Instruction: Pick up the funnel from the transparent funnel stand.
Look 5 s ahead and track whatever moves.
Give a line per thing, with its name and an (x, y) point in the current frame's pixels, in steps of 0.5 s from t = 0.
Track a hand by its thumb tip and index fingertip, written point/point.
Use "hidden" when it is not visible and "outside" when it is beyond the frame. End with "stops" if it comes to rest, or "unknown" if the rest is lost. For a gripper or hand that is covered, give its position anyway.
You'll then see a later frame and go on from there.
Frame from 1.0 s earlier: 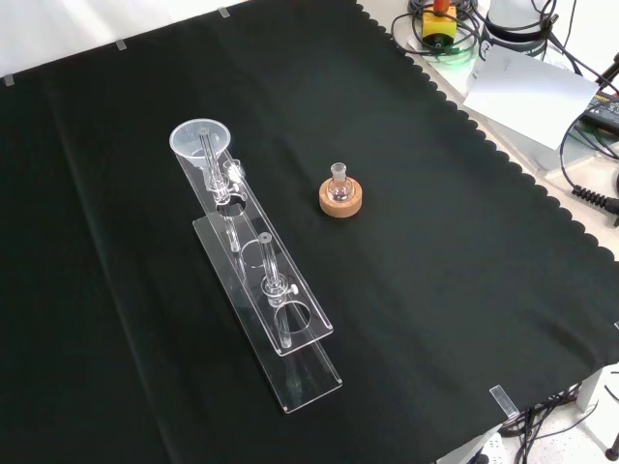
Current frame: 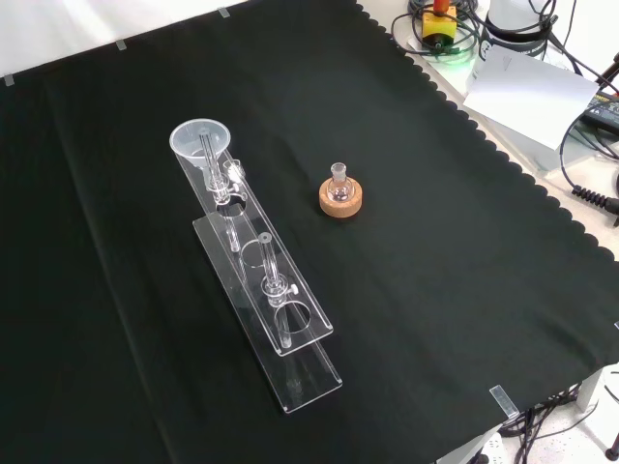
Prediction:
translucent plastic funnel: (201, 148) (201, 148) (201, 148) (201, 148) (201, 148) (201, 148) (201, 148) (201, 148) (201, 148) (205, 136) (207, 117)
white and black robot hand: outside outside outside (234, 40)/(164, 24) (231, 84)/(156, 76) (235, 124)/(154, 124) (240, 139)/(156, 143) (242, 144)/(159, 150) (245, 149)/(161, 158) (247, 141)/(165, 147) (247, 125)/(167, 126)

